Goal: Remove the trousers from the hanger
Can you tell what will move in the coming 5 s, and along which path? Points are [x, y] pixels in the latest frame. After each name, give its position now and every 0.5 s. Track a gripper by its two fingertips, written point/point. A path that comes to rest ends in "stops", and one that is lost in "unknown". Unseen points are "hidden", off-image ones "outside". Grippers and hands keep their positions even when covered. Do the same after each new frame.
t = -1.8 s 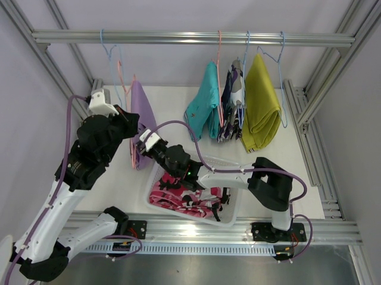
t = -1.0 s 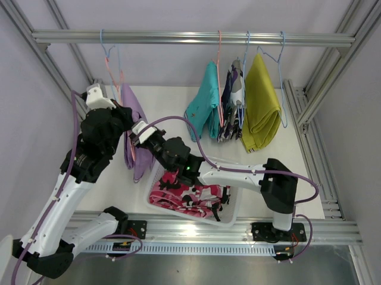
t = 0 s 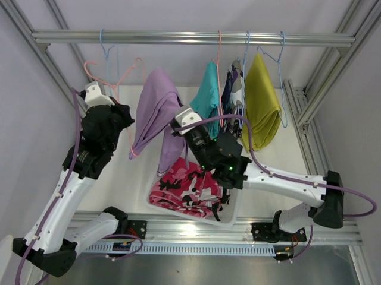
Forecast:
purple trousers: [160, 119] [198, 134] [223, 154] [225, 161] [226, 171] [208, 184] [192, 184] [188, 186] stops
pink wire hanger: [124, 101] [127, 102] [129, 103] [132, 104] [132, 104] [132, 104] [131, 103] [131, 103] [132, 103] [135, 104] [137, 102]
robot's left gripper: [126, 106]/[126, 106] [129, 107]/[129, 107] [133, 108]/[133, 108] [135, 108]/[135, 108] [136, 109]/[136, 109] [135, 108]/[135, 108] [134, 108]/[134, 108] [134, 108]/[134, 108] [134, 108]/[134, 108] [137, 109]/[137, 109] [140, 110]/[140, 110]
robot's right gripper: [176, 98]/[176, 98] [217, 104]/[217, 104] [232, 130]/[232, 130] [241, 141]/[241, 141] [234, 145]/[234, 145] [176, 176]/[176, 176] [150, 194]/[157, 183] [157, 190]/[166, 178] [175, 183]/[178, 180] [179, 191]/[183, 187] [183, 190]/[188, 186]

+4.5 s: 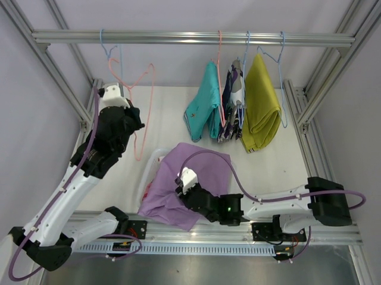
pink wire hanger: [135, 104] [137, 102] [138, 99] [140, 95] [147, 82] [152, 73] [152, 73] [148, 76] [148, 77] [152, 76] [153, 77]
robot's left gripper: [137, 109]/[137, 109] [140, 110]/[140, 110] [145, 108]/[145, 108] [141, 103]/[141, 103] [155, 88]/[155, 88] [153, 76]/[153, 76] [152, 76]/[152, 76] [150, 84]/[150, 84] [144, 94]/[149, 94] [142, 97]/[155, 97] [165, 83]/[182, 87]
robot's right gripper: [178, 190]/[182, 186] [183, 190]/[187, 187] [175, 187]/[183, 181] [189, 170]/[203, 162] [212, 164]/[228, 156] [224, 162]/[241, 154] [226, 165]/[243, 157] [225, 166]/[242, 157] [223, 167]/[241, 158] [224, 168]/[242, 158] [238, 160]/[258, 150]

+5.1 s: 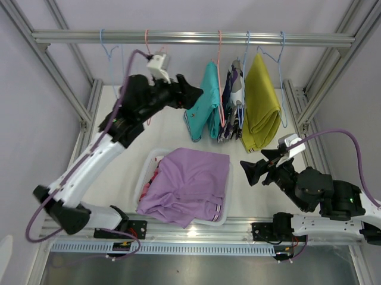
teal trousers: [204, 106] [204, 106] [204, 105] [204, 101] [211, 91] [217, 84] [212, 88] [205, 92] [203, 90] [199, 91] [197, 94]
pink wire hanger: [219, 80] [219, 80] [219, 80] [217, 80] [216, 77] [217, 67] [208, 75] [199, 84] [193, 84] [190, 84] [189, 87]
robot's left gripper: [185, 87]/[202, 91] [211, 79]/[226, 82] [223, 84]/[236, 86] [232, 90]/[234, 90] [230, 90]/[230, 90] [230, 80]/[230, 80] [214, 87]/[214, 87] [209, 94]/[209, 94] [203, 92]/[203, 92] [199, 92]/[199, 92] [196, 97]/[196, 97]
robot's right gripper: [241, 160]/[261, 150] [244, 162]/[266, 152] [250, 163]/[273, 154] [247, 165]/[270, 155] [248, 165]/[270, 155] [242, 167]/[265, 156] [227, 155]/[251, 143] [199, 146]/[224, 133] [199, 126]/[225, 117] [192, 127]/[216, 117] [190, 119]/[213, 110]

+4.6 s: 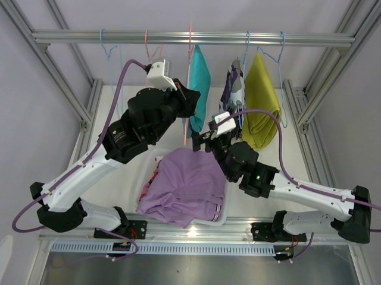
teal trousers: [198, 91] [197, 94] [196, 98] [195, 101] [199, 103] [204, 101] [210, 110] [218, 112] [226, 111] [238, 115] [253, 134]
pink wire hanger: [189, 84] [190, 88] [190, 92] [190, 95] [190, 95] [191, 92] [197, 91] [203, 93] [202, 103] [197, 118] [189, 119]
robot's left gripper: [198, 92]/[198, 92] [196, 97]/[196, 97] [196, 98]/[196, 98] [198, 103]/[198, 103] [197, 106]/[197, 106] [195, 99]/[195, 99] [196, 100]/[196, 100] [198, 103]/[198, 103] [195, 115]/[195, 115] [187, 130]/[187, 130] [177, 129]/[177, 129]
robot's right gripper: [192, 127]/[216, 117] [190, 119]/[213, 110] [189, 119]/[212, 110] [187, 116]/[205, 109] [197, 111]/[197, 111] [206, 96]/[206, 96] [218, 91]/[218, 91] [238, 67]/[238, 67] [248, 74]/[248, 74] [273, 75]/[273, 75] [285, 93]/[285, 93]

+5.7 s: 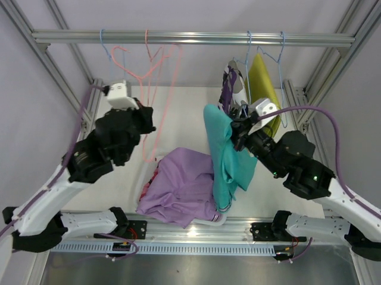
teal trousers: [229, 157] [214, 166] [200, 175] [196, 176] [199, 179] [198, 179] [196, 179] stops
pink wire hanger: [151, 95] [150, 100] [149, 106] [149, 107] [154, 111] [157, 113] [158, 114] [160, 116] [166, 121] [182, 107] [190, 76]
robot's left gripper: [151, 108]/[151, 108] [144, 111]/[144, 111] [148, 117]/[148, 117] [150, 119]/[150, 119] [154, 121]/[154, 121] [159, 126]/[159, 126] [158, 126]/[158, 126] [159, 126]/[159, 126] [163, 134]/[163, 134] [180, 115]/[180, 115] [190, 85]/[190, 85]
robot's right gripper: [223, 118]/[223, 118] [172, 153]/[172, 153] [158, 191]/[168, 179] [166, 184]/[179, 171] [188, 194]/[194, 190] [181, 188]/[190, 182] [164, 184]/[171, 178] [166, 196]/[175, 188] [190, 165]/[204, 157] [207, 167]/[222, 157] [226, 159]/[241, 150]

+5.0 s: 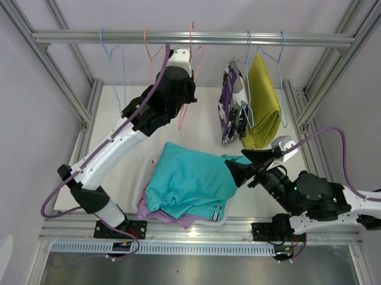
pink wire hanger: [190, 76] [196, 71] [196, 72] [196, 76] [198, 77] stops
robot's left gripper: [190, 85]/[190, 85] [195, 80]/[195, 80] [194, 80]/[194, 80] [196, 88]/[196, 88] [193, 99]/[196, 99] [186, 105]/[206, 108] [216, 88]/[240, 97] [243, 93]/[264, 104] [241, 88]/[261, 96] [253, 87]/[263, 91] [254, 88]/[266, 93]
robot's right gripper: [226, 159]/[241, 150] [233, 161]/[248, 152] [230, 164]/[246, 154] [231, 165]/[246, 155] [228, 168]/[244, 158] [233, 165]/[249, 155] [250, 151]/[267, 142] [268, 144]/[285, 137] [269, 145]/[285, 138] [272, 147]/[287, 140] [272, 148]/[288, 141]

